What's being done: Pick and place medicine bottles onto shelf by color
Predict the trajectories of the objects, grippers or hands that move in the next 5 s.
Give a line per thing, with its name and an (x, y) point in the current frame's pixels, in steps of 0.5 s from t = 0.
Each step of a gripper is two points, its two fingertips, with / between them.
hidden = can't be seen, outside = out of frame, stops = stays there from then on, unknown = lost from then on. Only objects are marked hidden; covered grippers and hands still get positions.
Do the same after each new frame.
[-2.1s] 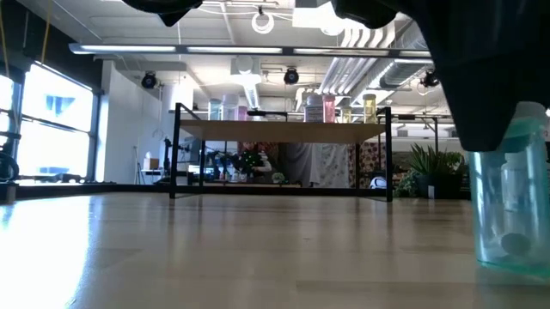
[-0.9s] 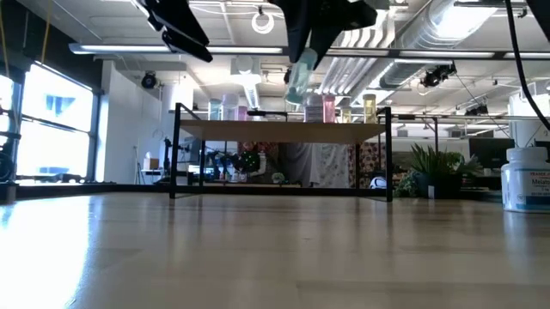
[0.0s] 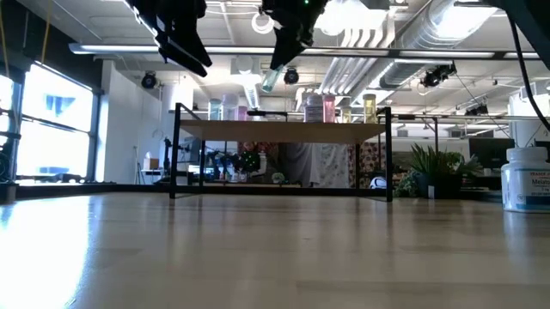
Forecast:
translucent teal pill bottle: (272, 76) (282, 83) (290, 94) (299, 105) (301, 109) stops
robot's right gripper: (272, 69)/(275, 69) (282, 78)/(282, 76) (299, 86)/(297, 86) (303, 96)/(300, 96) (303, 103)/(300, 104) (303, 104)/(299, 104) (302, 97)/(300, 99) (312, 69)/(315, 73) (340, 68)/(344, 72) (365, 65)/(369, 66) (410, 77)/(422, 81)

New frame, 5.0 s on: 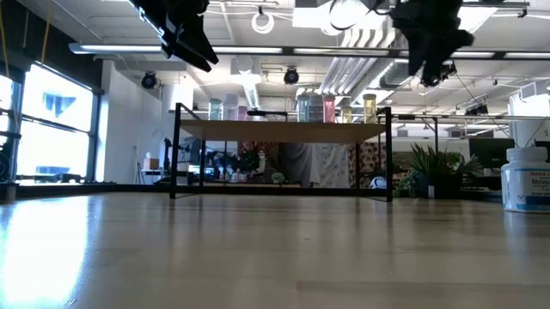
white bottle with blue label: (528, 180) (528, 180) (528, 180) (528, 180) (528, 180) (525, 180) (524, 180) (449, 150) (369, 107) (322, 70) (286, 53)
robot's right gripper: (410, 77)/(422, 81) (450, 103)/(471, 109) (478, 121)/(499, 127) (489, 122)/(511, 127) (507, 124)/(533, 126) (508, 153)/(539, 154) (511, 158)/(537, 158) (466, 141)/(485, 148) (361, 62)/(373, 78) (321, 38)/(331, 53) (297, 30)/(305, 41)

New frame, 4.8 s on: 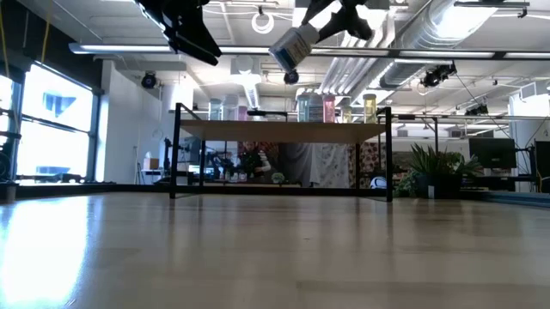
white bottle with blue label: (293, 47) (276, 63) (274, 92) (274, 92) (274, 92) (274, 92) (274, 94) (276, 99) (276, 102) stops
robot's left gripper: (218, 64)/(221, 56) (218, 64)/(221, 56) (228, 57)/(231, 48) (252, 76)/(257, 68) (261, 86)/(267, 81) (262, 97)/(269, 92) (262, 97)/(269, 92) (260, 84)/(267, 78) (258, 77)/(265, 71) (256, 75)/(263, 69) (222, 35)/(225, 16)
robot's right gripper: (304, 27)/(313, 40) (285, 43)/(290, 50) (281, 74)/(284, 78) (282, 76)/(284, 80) (282, 75)/(284, 79) (281, 75)/(283, 79) (274, 78)/(277, 82) (277, 84)/(281, 88) (278, 85)/(282, 88) (278, 85)/(283, 88) (279, 62)/(286, 69)

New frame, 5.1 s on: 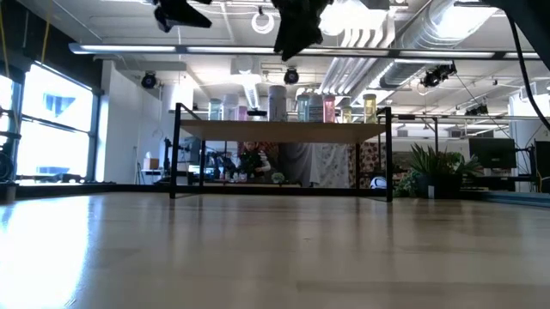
robot's left gripper: (214, 26)/(215, 5) (174, 37)/(165, 7) (165, 69)/(151, 43) (161, 99)/(148, 77) (159, 105)/(143, 85) stops
robot's right gripper: (276, 54)/(283, 62) (278, 14)/(284, 27) outside outside outside/(385, 3) (407, 44)/(406, 66) (436, 59)/(426, 83) (449, 69)/(435, 93) (444, 77)/(431, 95) stops

